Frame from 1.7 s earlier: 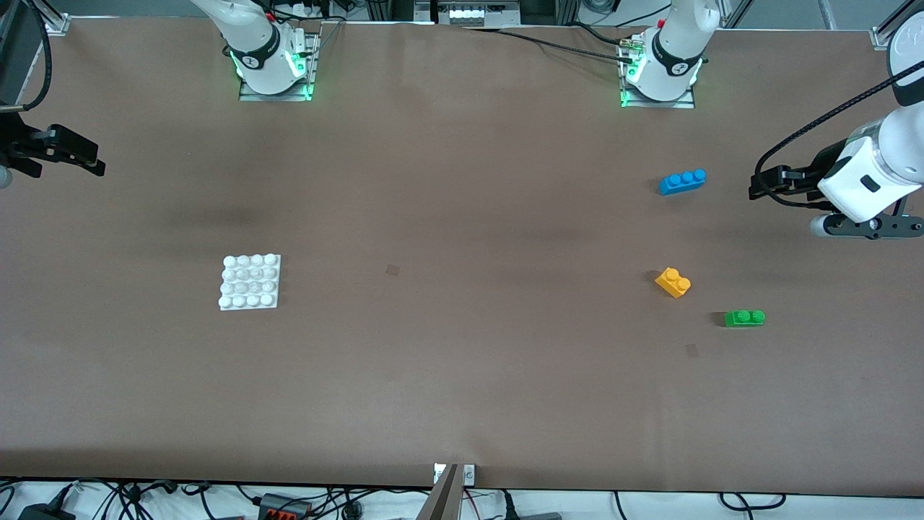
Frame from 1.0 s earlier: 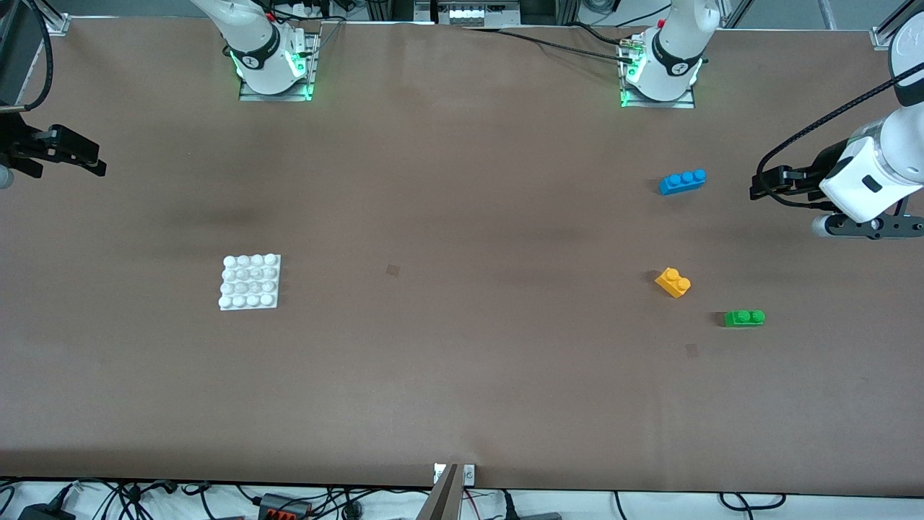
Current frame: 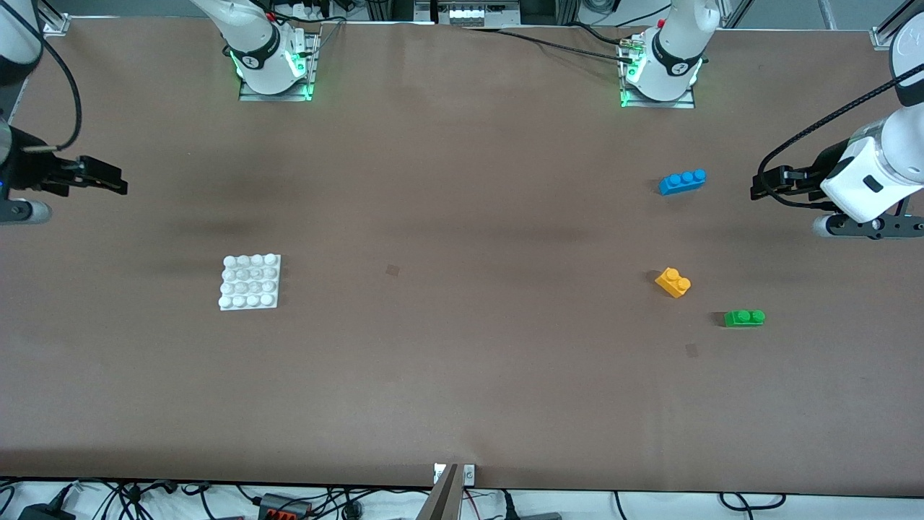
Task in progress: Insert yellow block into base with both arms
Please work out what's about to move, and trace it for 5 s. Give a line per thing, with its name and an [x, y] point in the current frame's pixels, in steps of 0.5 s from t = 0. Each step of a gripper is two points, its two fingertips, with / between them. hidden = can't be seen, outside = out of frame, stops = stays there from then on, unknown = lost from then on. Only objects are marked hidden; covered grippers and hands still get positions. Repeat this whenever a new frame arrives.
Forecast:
white studded base: [250, 282] [250, 282] [250, 282] [250, 282] [250, 282] [250, 282] [250, 282] [250, 282] [256, 280] [288, 274] [320, 268]
robot's right gripper: [71, 191]/[124, 189] [137, 241]/[183, 237] [194, 279]/[234, 280] [212, 284]/[249, 284] [211, 285]/[249, 286] [218, 287]/[242, 287] [218, 287]/[242, 287] [218, 287]/[242, 287] [218, 287]/[242, 286] [230, 285]/[254, 283] [282, 277]/[304, 274]

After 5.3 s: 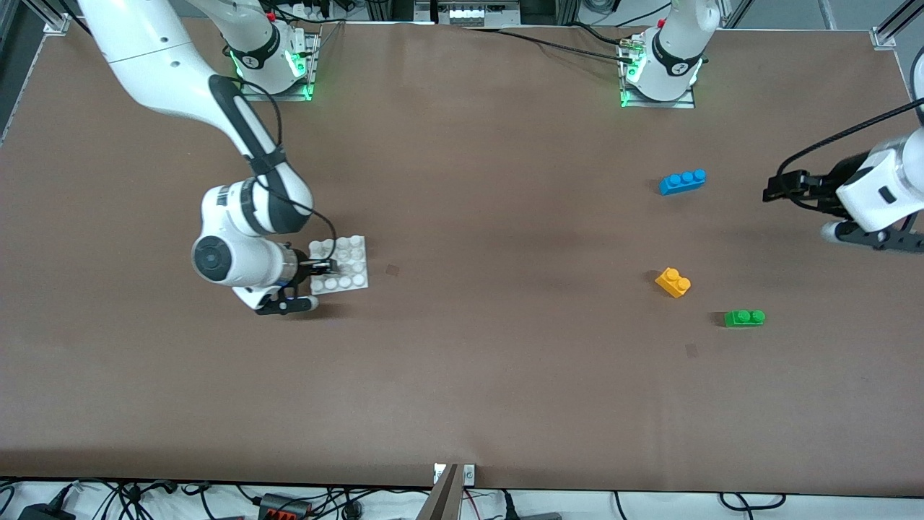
white studded base: [338, 264] [360, 264] [362, 264] [362, 264] [362, 264] [395, 263] [418, 261] [444, 262] [463, 265] [472, 269] [472, 269]
robot's left gripper: [764, 197]/[814, 206] [700, 247]/[739, 269] [671, 267]/[704, 294] [668, 266]/[699, 293] [668, 266]/[699, 293] [668, 266]/[699, 293] [668, 269]/[699, 296] [667, 272]/[697, 298] [663, 268]/[693, 294] stops
robot's right gripper: [311, 272]/[333, 270] [341, 271]/[363, 270] [341, 271]/[363, 270] [341, 271]/[363, 270] [343, 272]/[365, 272] [374, 272]/[396, 273] [392, 270]/[415, 271] [425, 271]/[447, 272] [446, 273]/[468, 275] [453, 276]/[478, 279] [420, 282]/[452, 287]

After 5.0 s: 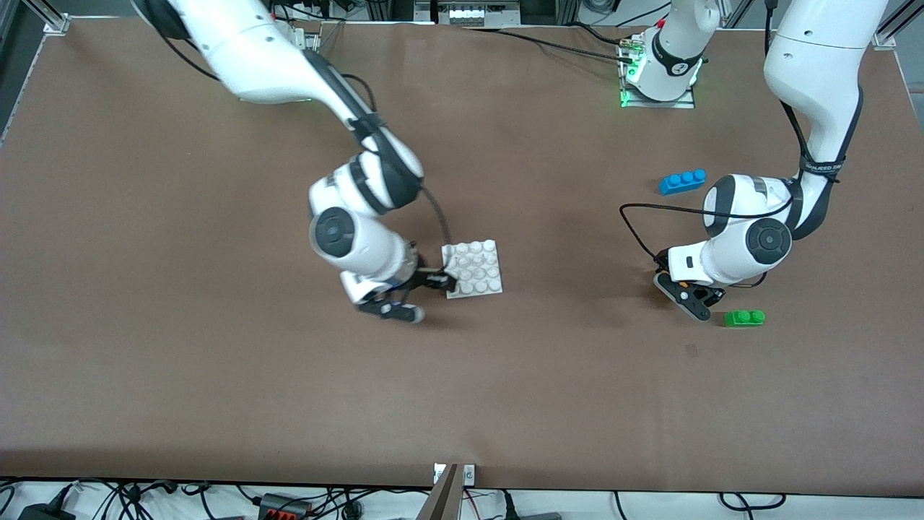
yellow block: hidden hidden hidden [654, 273] [596, 259] [547, 243] hidden hidden hidden hidden hidden
robot's left gripper: [659, 271]/[688, 296] [658, 269]/[686, 294] [660, 273]/[681, 292] [646, 269]/[668, 285] [590, 253]/[616, 264] [523, 238]/[551, 242] [482, 246]/[510, 247] [469, 258]/[496, 258] [459, 254]/[486, 255] stops
robot's right gripper: [420, 282]/[452, 287] [312, 293]/[348, 290] [194, 272]/[236, 264] [156, 248]/[200, 241] [139, 246]/[184, 231] [55, 187]/[112, 175] [24, 172]/[88, 161] [53, 174]/[108, 170] [34, 180]/[93, 176] stops

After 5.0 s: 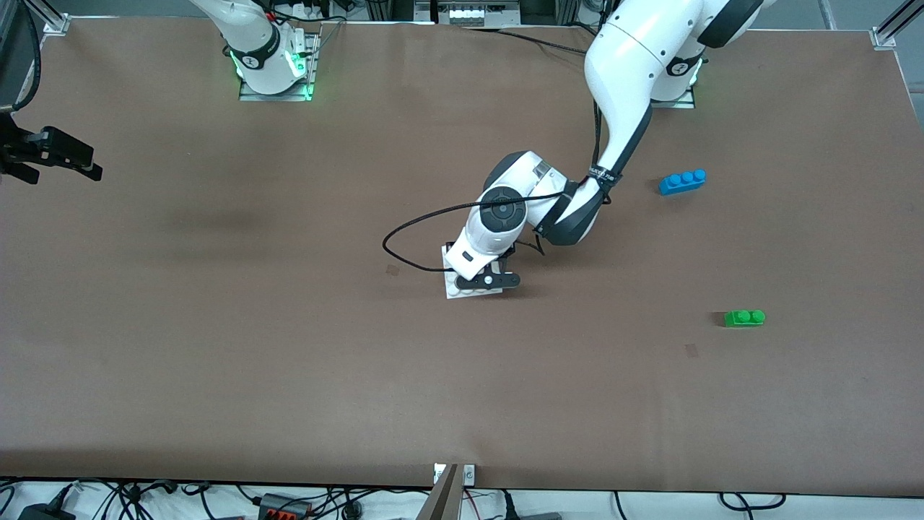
robot's left gripper: [460, 257]/[487, 256] [460, 258]/[487, 256] [456, 259]/[483, 257] [456, 258]/[483, 257] [456, 259]/[483, 257] [456, 259]/[483, 257] [456, 258]/[482, 256] [457, 258]/[483, 257] [452, 259]/[489, 256] [466, 270]/[505, 266] [528, 282]/[570, 273]

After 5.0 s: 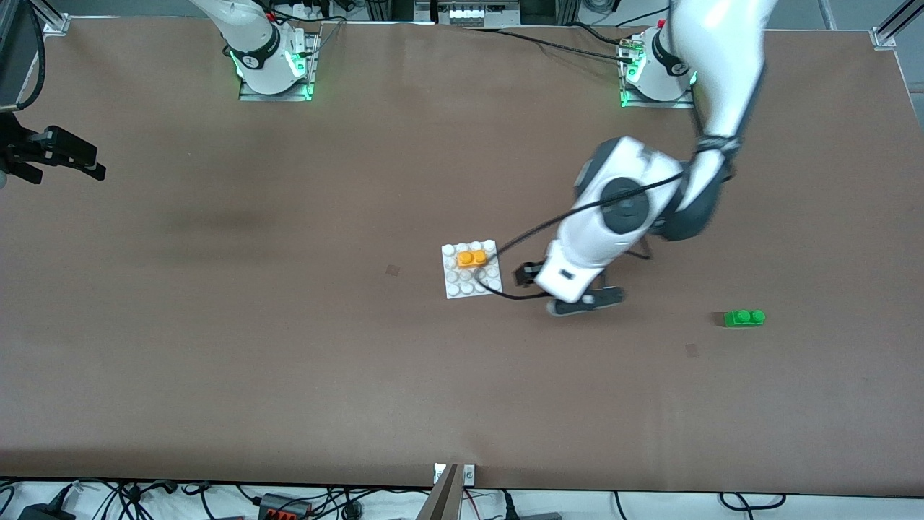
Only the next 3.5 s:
robot's left gripper: [528, 282]/[570, 273] [640, 269]/[686, 260] [730, 230]/[781, 222] [744, 215]/[800, 211] [721, 204]/[779, 210] [724, 206]/[781, 208] [727, 201]/[785, 202] [734, 202]/[791, 202]

